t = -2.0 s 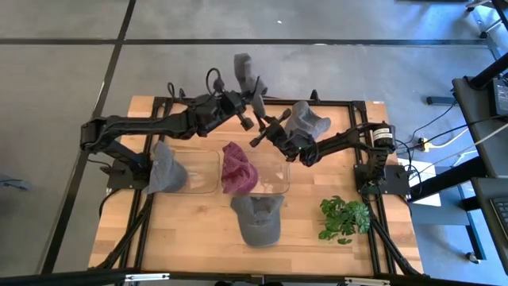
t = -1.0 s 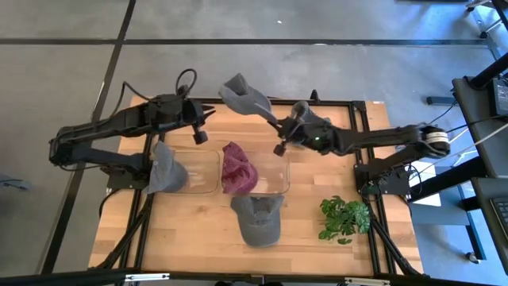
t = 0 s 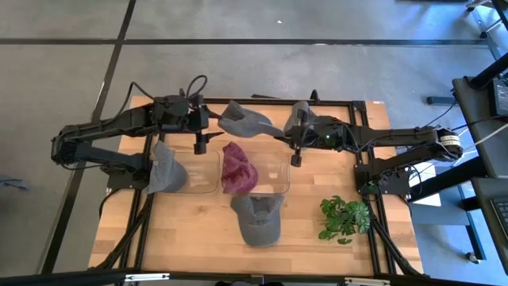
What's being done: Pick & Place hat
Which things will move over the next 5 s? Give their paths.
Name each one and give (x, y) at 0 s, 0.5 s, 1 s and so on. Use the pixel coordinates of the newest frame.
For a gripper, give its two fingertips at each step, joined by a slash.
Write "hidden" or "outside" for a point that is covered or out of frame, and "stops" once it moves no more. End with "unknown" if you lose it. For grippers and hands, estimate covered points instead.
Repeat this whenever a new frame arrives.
gray cap: (247, 122) (246, 121) (246, 120) (237, 121) (222, 126) (206, 138) (190, 150) (179, 160) (184, 167) (182, 171) (180, 173)
robot's left gripper: (223, 118)/(224, 132) (223, 118)/(225, 132) (225, 121)/(225, 125) (225, 122)/(225, 124) (210, 117)/(211, 119) (197, 136)/(198, 136) (185, 152)/(187, 153) (176, 153)/(178, 153) (182, 162)/(183, 163) (187, 165)/(189, 165) (179, 172)/(181, 172)
robot's right gripper: (274, 137)/(274, 136) (274, 136)/(274, 135) (274, 136)/(274, 134) (274, 135)/(275, 132) (291, 107)/(297, 101) (292, 109)/(297, 102) (290, 115)/(295, 109) (288, 115)/(293, 109) (286, 117)/(290, 111) stops

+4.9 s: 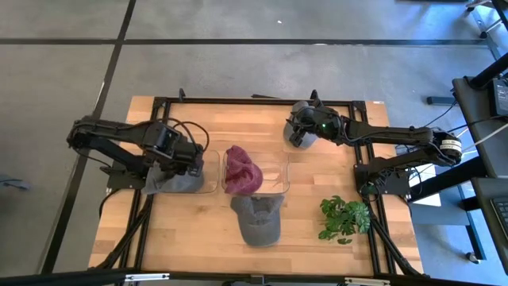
robot's left gripper: (179, 173)/(182, 173) (174, 170)/(176, 170) (171, 169)/(174, 170) (167, 160)/(171, 161) (163, 144)/(167, 144) (176, 117)/(179, 119) (201, 124)/(203, 127) (227, 137)/(227, 141) (226, 124)/(227, 127) (222, 111)/(224, 114) (220, 105)/(221, 108)
robot's right gripper: (286, 119)/(291, 113) (286, 121)/(290, 114) (286, 121)/(290, 114) (286, 121)/(290, 114) (286, 121)/(290, 114) (285, 118)/(289, 112) (282, 112)/(286, 106) (282, 114)/(289, 106) (287, 111)/(295, 102) (303, 92)/(314, 90) (315, 111)/(326, 112)

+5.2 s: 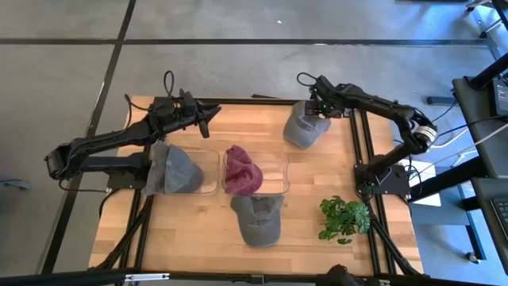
gray cap: (305, 126) (305, 126) (300, 123) (295, 121) (293, 119) (271, 102) (254, 104) (247, 110) (244, 114) (242, 117) (240, 121)
robot's right gripper: (315, 114)/(327, 115) (312, 124)/(323, 125) (316, 125)/(317, 124) (307, 110)/(308, 110) (306, 108)/(306, 108) (278, 87)/(279, 87) (259, 92)/(260, 91) (252, 98)/(253, 97) (247, 101)/(248, 100) (244, 111)/(244, 110) (243, 113)/(243, 112)

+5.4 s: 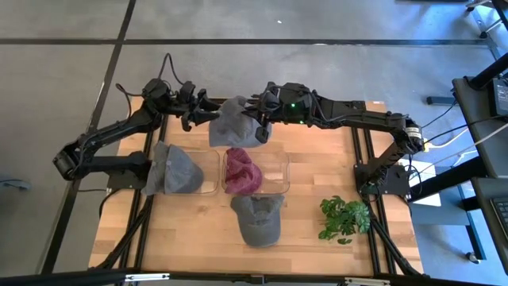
gray cap: (239, 124) (239, 124) (239, 125) (234, 121) (223, 113) (211, 130) (200, 154) (192, 164) (190, 166) stops
robot's left gripper: (223, 108)/(220, 115) (227, 112)/(224, 120) (226, 112)/(225, 114) (226, 112)/(226, 112) (226, 101)/(226, 102) (210, 123)/(210, 123) (200, 145)/(201, 146) (202, 154)/(203, 154) (192, 158)/(194, 159) (186, 163)/(189, 164) (182, 158)/(189, 160)
robot's right gripper: (242, 111)/(242, 111) (242, 112)/(243, 111) (242, 112)/(242, 112) (242, 114)/(243, 111) (270, 117)/(273, 105) (288, 125)/(290, 114) (288, 127)/(290, 115) (287, 136)/(289, 125) (286, 132)/(288, 121) stops

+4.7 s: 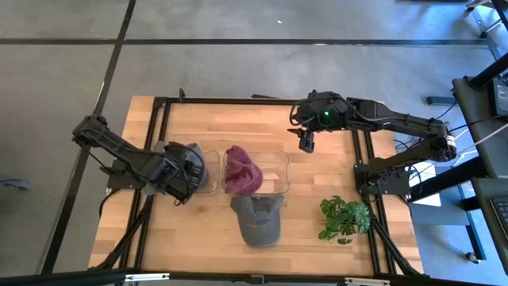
robot's left gripper: (185, 162)/(190, 164) (182, 151)/(188, 153) (208, 140)/(211, 145) (217, 137)/(218, 143) (217, 136)/(218, 143) (217, 136)/(218, 143) (221, 138)/(222, 144) (224, 145)/(224, 151) stops
robot's right gripper: (288, 130)/(290, 119) (288, 132)/(290, 121) (286, 157)/(289, 149) (290, 186)/(296, 180) (285, 202)/(288, 196) (283, 202)/(287, 195) (276, 207)/(279, 199) (275, 208)/(277, 201) (273, 208)/(275, 201) (274, 206)/(274, 206) (269, 208)/(269, 207)

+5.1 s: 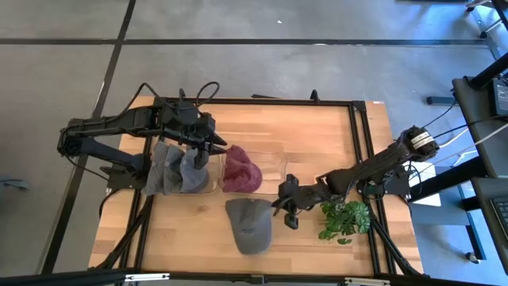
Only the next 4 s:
gray cap: (250, 224) (250, 193) (253, 171) (255, 161) (253, 161) (252, 161) (251, 162) (250, 159) (248, 156)
robot's left gripper: (226, 145)/(226, 152) (233, 144)/(232, 153) (235, 149)/(231, 160) (243, 151)/(240, 161) (238, 142)/(235, 153) (243, 146)/(240, 156) (243, 148)/(241, 154) (242, 151)/(242, 152) (225, 142)/(225, 143)
robot's right gripper: (271, 206)/(271, 206) (268, 180)/(268, 180) (266, 151)/(266, 151) (263, 146)/(263, 146) (263, 148)/(263, 148) (262, 148)/(262, 148) (262, 148)/(262, 148) (262, 148)/(262, 147) (266, 136)/(269, 128)

